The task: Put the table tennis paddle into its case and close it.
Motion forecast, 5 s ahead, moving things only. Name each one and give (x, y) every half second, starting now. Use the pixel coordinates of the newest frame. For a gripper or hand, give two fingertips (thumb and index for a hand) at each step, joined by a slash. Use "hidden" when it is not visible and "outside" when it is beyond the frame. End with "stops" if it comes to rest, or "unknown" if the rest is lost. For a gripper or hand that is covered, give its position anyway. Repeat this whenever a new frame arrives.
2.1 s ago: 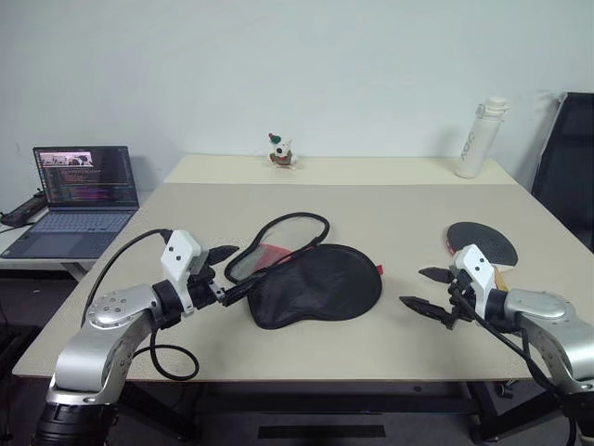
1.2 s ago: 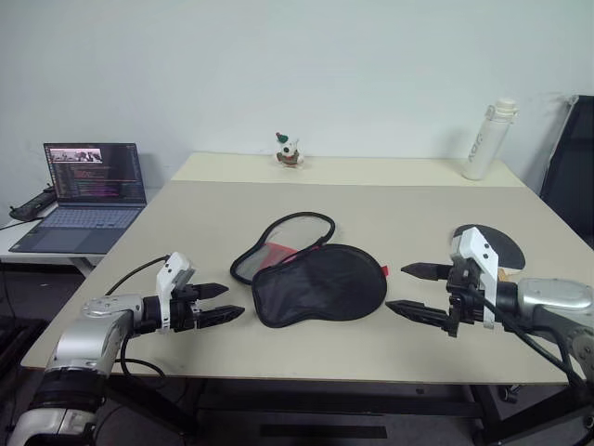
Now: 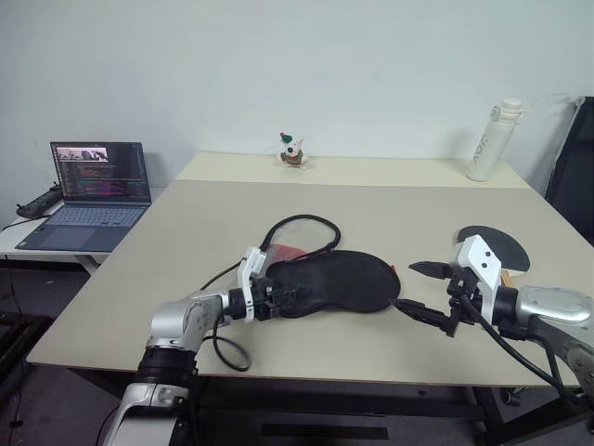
black and red paddle case: (323, 270) (367, 254) (360, 260) (358, 265) (359, 265) (352, 263) (349, 261) (345, 266) (350, 277) (360, 279) (363, 275)
left gripper: (303, 287)/(312, 292) (355, 259)/(359, 263) (331, 279)/(344, 293) (289, 290)/(302, 318) (282, 272)/(292, 306) (283, 253)/(294, 286) (281, 251)/(292, 283) (279, 249)/(291, 281) (278, 247)/(291, 279) stops
right gripper: (408, 267)/(390, 300) (432, 263)/(412, 297) (430, 275)/(407, 300) (420, 277)/(402, 290) (413, 269)/(406, 275) (401, 274)/(397, 279) (370, 270)/(366, 276) (364, 269)/(360, 274) (382, 276)/(378, 280) (404, 278)/(401, 282) (407, 265)/(404, 270)

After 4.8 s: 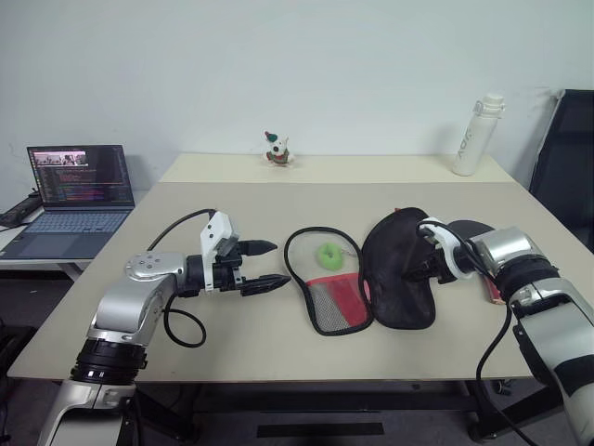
table tennis paddle: (484, 256) (484, 256) (484, 256) (484, 256) (484, 255) (487, 250) (476, 218) (405, 251) (398, 263) (397, 266) (396, 269)
left gripper: (278, 246)/(291, 278) (283, 242)/(297, 273) (290, 238)/(303, 269) (292, 233)/(305, 265) (294, 234)/(305, 266) (295, 231)/(305, 265) (291, 234)/(302, 268) (291, 235)/(301, 269) (290, 235)/(301, 269) (283, 237)/(297, 268) (277, 240)/(292, 267)
right gripper: (405, 272)/(402, 277) (411, 255)/(408, 260) (435, 230)/(432, 233) (458, 244)/(450, 250) (485, 258)/(465, 269) (491, 259)/(477, 266) (481, 238)/(469, 243) (414, 269)/(403, 274) (405, 281)/(393, 285) (402, 269)/(383, 284) (399, 256)/(373, 282)

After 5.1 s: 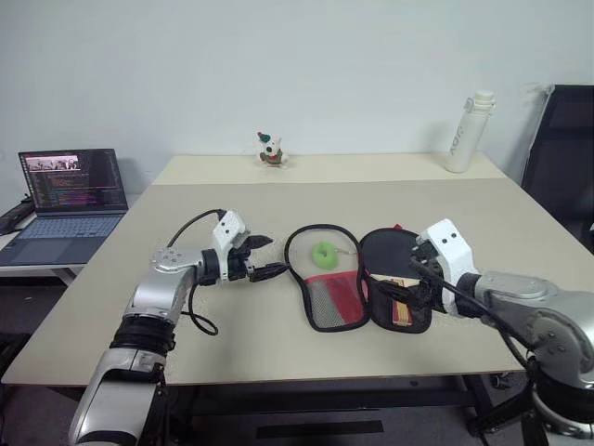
black and red paddle case: (363, 278) (366, 278) (376, 274) (404, 273) (403, 276) (402, 276) (392, 274) (359, 272) (344, 285) (349, 303) (354, 310)
table tennis paddle: (396, 269) (401, 269) (404, 269) (401, 269) (402, 269) (401, 269) (392, 268) (359, 266) (343, 278) (348, 294) (353, 300)
green ring zipper charm: (325, 255) (328, 255) (329, 254) (327, 255) (327, 255) (327, 255) (319, 255) (304, 257) (291, 260) (296, 260) (296, 263)
left gripper: (274, 240)/(290, 267) (283, 267)/(287, 269) (321, 252)/(325, 256) (396, 212)/(399, 215) (338, 223)/(341, 227) (319, 225)/(321, 228) (312, 227)/(314, 231) (295, 257)/(297, 260) (293, 276)/(295, 279) (295, 289)/(296, 293) (296, 293)/(297, 297)
right gripper: (401, 256)/(374, 283) (428, 242)/(399, 268) (440, 243)/(409, 269) (462, 250)/(430, 273) (469, 266)/(436, 273) (433, 284)/(416, 286) (408, 284)/(401, 287) (378, 281)/(372, 284) (360, 295)/(355, 298) (360, 315)/(355, 319) (371, 320)/(366, 323)

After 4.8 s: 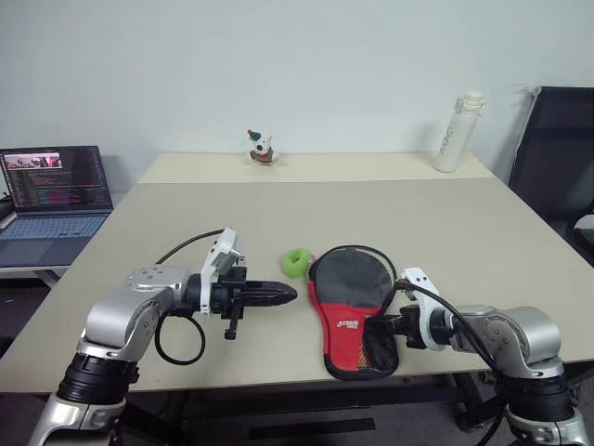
black and red paddle case: (354, 309) (355, 310) (356, 311) (359, 311) (358, 311) (358, 311) (360, 310) (358, 310) (357, 313) (358, 317) (360, 320)
table tennis paddle: (353, 299) (355, 300) (355, 300) (358, 300) (357, 300) (357, 300) (359, 300) (358, 300) (357, 303) (359, 308) (361, 311)
green ring zipper charm: (296, 263) (296, 263) (298, 263) (302, 261) (301, 261) (304, 257) (309, 253) (313, 246) (325, 240) hidden hidden
white handheld controller: hidden hidden hidden hidden hidden hidden hidden hidden hidden (30, 176) (49, 169)
left gripper: (296, 292)/(297, 295) (295, 295)/(297, 298) (285, 278)/(287, 281) (271, 244)/(292, 257) (284, 252)/(306, 267) (294, 256)/(309, 268) (301, 256)/(309, 263) (306, 249)/(310, 253) (319, 240)/(323, 245) (338, 235)/(342, 239) (351, 232)/(354, 235)
right gripper: (369, 320)/(365, 323) (372, 320)/(368, 323) (377, 275)/(357, 293) (355, 269)/(337, 289) (348, 269)/(332, 289) (346, 272)/(329, 291) (344, 275)/(327, 294) (341, 277)/(325, 296) (340, 286)/(326, 306) (342, 302)/(328, 321) (346, 315)/(330, 333)
hand on the left: outside outside outside outside outside outside outside outside outside (42, 154)/(37, 153) (60, 150)/(58, 148)

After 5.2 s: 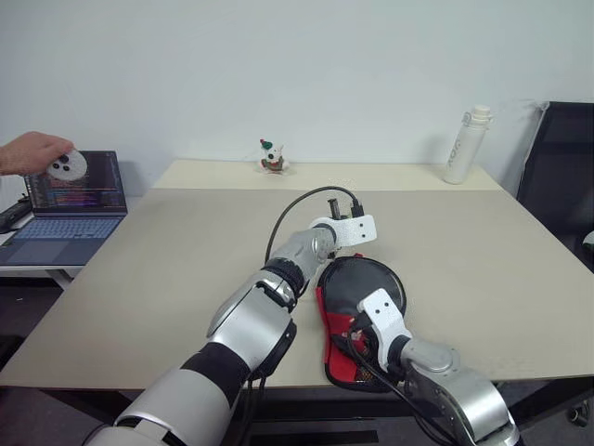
green ring zipper charm: hidden (368, 242) (371, 253) hidden (369, 252) (369, 252) (369, 252) (368, 251) (368, 248) (385, 253) (412, 260)
white handheld controller: (61, 164) (68, 217) (62, 227) hidden hidden hidden hidden hidden hidden hidden hidden
left gripper: (355, 231)/(357, 235) (364, 242)/(368, 246) (364, 247)/(370, 252) (343, 230)/(355, 239) (327, 231)/(341, 244) (349, 266)/(364, 282) (346, 280)/(355, 299) (345, 279)/(355, 298) (348, 280)/(358, 299) (351, 281)/(362, 301) (355, 282)/(366, 302)
right gripper: (347, 320)/(331, 337) (344, 321)/(329, 338) (342, 318)/(326, 336) (347, 311)/(327, 333) (374, 292)/(348, 316) (417, 252)/(393, 276) (381, 240)/(361, 265) (370, 244)/(358, 264) (370, 248)/(364, 257) (390, 254)/(385, 259) (419, 260)/(415, 264)
hand on the left: (71, 148)/(72, 144) (86, 205)/(96, 210) (84, 214)/(95, 218) outside outside outside outside outside outside outside outside

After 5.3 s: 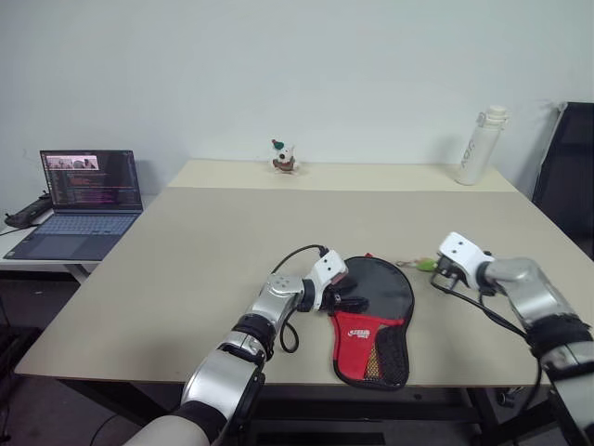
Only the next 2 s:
green ring zipper charm: (428, 265) (440, 348) (430, 423) (410, 430) (395, 427)
left gripper: (357, 283)/(368, 303) (357, 281)/(369, 301) (358, 280)/(371, 299) (356, 277)/(368, 296) (336, 266)/(348, 285)
right gripper: (436, 264)/(432, 268) (448, 351)/(443, 357) (443, 425)/(439, 431) (429, 366)/(424, 386) (417, 295)/(410, 321)

